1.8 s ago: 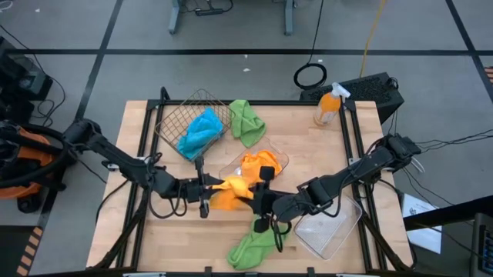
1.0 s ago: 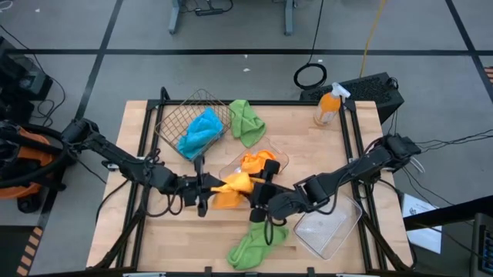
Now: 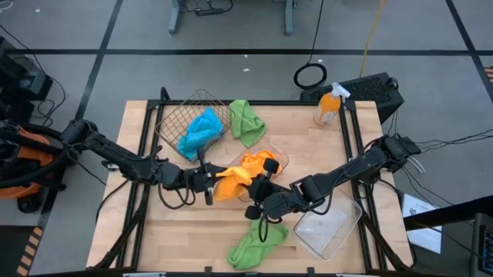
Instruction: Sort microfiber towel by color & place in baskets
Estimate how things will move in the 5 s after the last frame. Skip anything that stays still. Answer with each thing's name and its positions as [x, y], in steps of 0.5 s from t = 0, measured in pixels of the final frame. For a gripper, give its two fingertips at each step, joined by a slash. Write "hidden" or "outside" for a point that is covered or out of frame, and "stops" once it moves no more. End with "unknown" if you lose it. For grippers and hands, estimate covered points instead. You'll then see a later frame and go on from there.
light orange towel: [232, 183] [234, 177] [234, 179] [234, 182] [234, 185] [234, 192] [234, 199] [234, 198] [233, 196] [236, 194] [240, 193]
robot's left gripper: [233, 170]/[233, 171] [233, 164]/[233, 164] [233, 179]/[233, 180] [233, 178]/[233, 182] [223, 170]/[224, 187] [231, 175]/[232, 191] [239, 205]/[232, 221] [236, 209]/[229, 226] [235, 204]/[229, 221] [237, 195]/[232, 213] [237, 183]/[237, 195]
robot's right gripper: [240, 181]/[241, 179] [234, 188]/[241, 173] [225, 183]/[233, 166] [228, 181]/[229, 178] [235, 182]/[235, 182] [231, 190]/[231, 189] [230, 189]/[230, 188] [233, 183]/[234, 180] [232, 199]/[234, 182] [235, 202]/[239, 183] [237, 211]/[239, 191]

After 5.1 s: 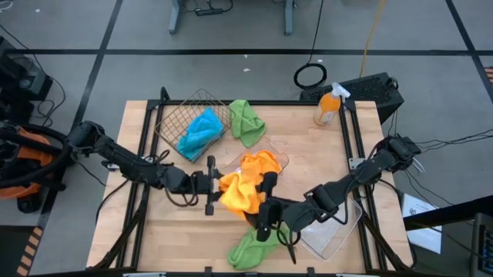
light orange towel: [241, 193] [241, 195] [237, 200] [235, 195] [238, 185] [243, 174] [244, 169] [249, 165] [251, 166] [250, 170] [250, 175]
robot's left gripper: [238, 182]/[238, 192] [237, 195]/[236, 198] [234, 198]/[234, 200] [233, 195]/[230, 211] [213, 169]/[219, 195] [224, 160]/[232, 186] [234, 157]/[241, 181] [245, 162]/[247, 177] [243, 166]/[243, 167] [235, 159]/[235, 160] [239, 170]/[239, 171]
robot's right gripper: [237, 210]/[240, 190] [243, 200]/[247, 181] [239, 202]/[241, 185] [241, 188]/[241, 187] [253, 168]/[253, 167] [251, 163]/[251, 163] [251, 159]/[251, 159] [251, 155]/[251, 155] [252, 165]/[255, 160] [255, 196]/[259, 181] [257, 202]/[260, 187]

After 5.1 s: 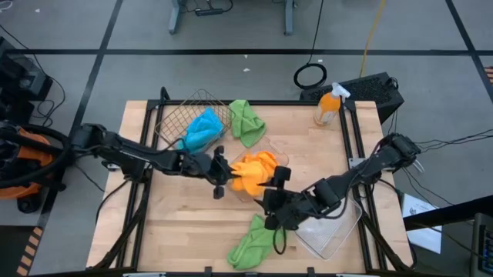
robot's left gripper: [240, 173]/[240, 174] [242, 170]/[242, 173] [236, 164]/[237, 174] [224, 170]/[223, 181] [222, 170]/[221, 182] [223, 173]/[222, 185] stops
robot's right gripper: [255, 199]/[258, 185] [250, 179]/[250, 178] [251, 171]/[251, 171] [252, 166]/[252, 166] [253, 168]/[253, 168] [248, 163]/[248, 163] [248, 165]/[248, 165] [253, 166]/[253, 166] [262, 177]/[262, 177] [266, 184]/[266, 184] [296, 199]/[296, 199]

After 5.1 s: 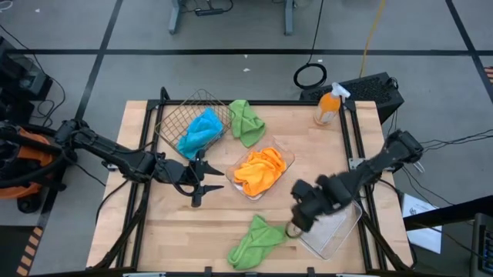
wide clear plastic bin: [327, 222] [327, 222] [327, 221] [324, 218] [319, 214] stops
robot's left gripper: [224, 174]/[224, 186] [226, 175]/[225, 187] [233, 177]/[232, 189] [234, 172]/[234, 185] [234, 170]/[234, 182] [236, 160]/[236, 172] [235, 144]/[237, 155] [235, 166]/[234, 177] [215, 164]/[216, 175] [213, 175]/[213, 186] [213, 175]/[213, 186]
robot's right gripper: [304, 205]/[304, 205] [314, 218]/[314, 218] [312, 213]/[312, 213] [306, 204]/[306, 204] [317, 199]/[317, 199] [311, 191]/[311, 191] [306, 196]/[306, 196] [279, 150]/[279, 150] [249, 113]/[249, 113] [246, 122]/[249, 118] [242, 125]/[253, 116]

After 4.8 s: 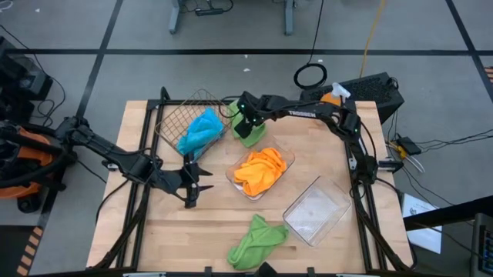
green towel: [246, 123] [247, 124] [249, 125] [254, 124] [255, 126] [254, 155] [252, 179] [246, 184] [242, 189] [240, 193] [239, 198]
robot's left gripper: [212, 175]/[213, 186] [213, 175]/[213, 186] [214, 175]/[214, 186] [214, 175]/[214, 186] [214, 175]/[214, 186] [218, 171]/[218, 183] [222, 194]/[221, 208] [237, 190]/[237, 210] [243, 182]/[242, 204] [243, 186]/[241, 204] [239, 196]/[239, 198]
robot's right gripper: [243, 127]/[251, 120] [239, 124]/[250, 115] [245, 128]/[253, 122] [256, 128]/[257, 127] [253, 119]/[253, 118] [251, 149]/[252, 148] [258, 184]/[259, 183] [245, 193]/[246, 192] [242, 195]/[243, 194] [239, 197]/[239, 196] [242, 213]/[246, 201]

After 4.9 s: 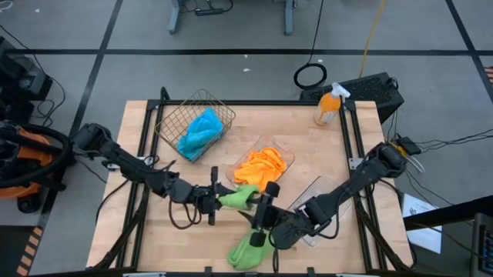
green towel: [240, 198] [238, 197] [236, 196] [238, 196] [242, 196] [252, 199] [281, 207] [310, 215] [308, 217] stops
robot's left gripper: [241, 196]/[241, 198] [237, 192]/[237, 194] [237, 194]/[237, 196] [238, 191]/[237, 194] [237, 191]/[237, 196] [235, 191]/[233, 209] [233, 198]/[230, 218] [234, 212]/[228, 231] [238, 210]/[233, 230] [239, 207]/[235, 227] [240, 206]/[236, 226]
robot's right gripper: [239, 210]/[242, 201] [253, 213]/[261, 195] [239, 205]/[250, 181] [232, 206]/[240, 185] [237, 196]/[238, 194] [255, 199]/[256, 196] [312, 209]/[312, 206] [313, 217]/[314, 215] [308, 220]/[310, 216] [306, 221]/[311, 212] [305, 223]/[312, 210]

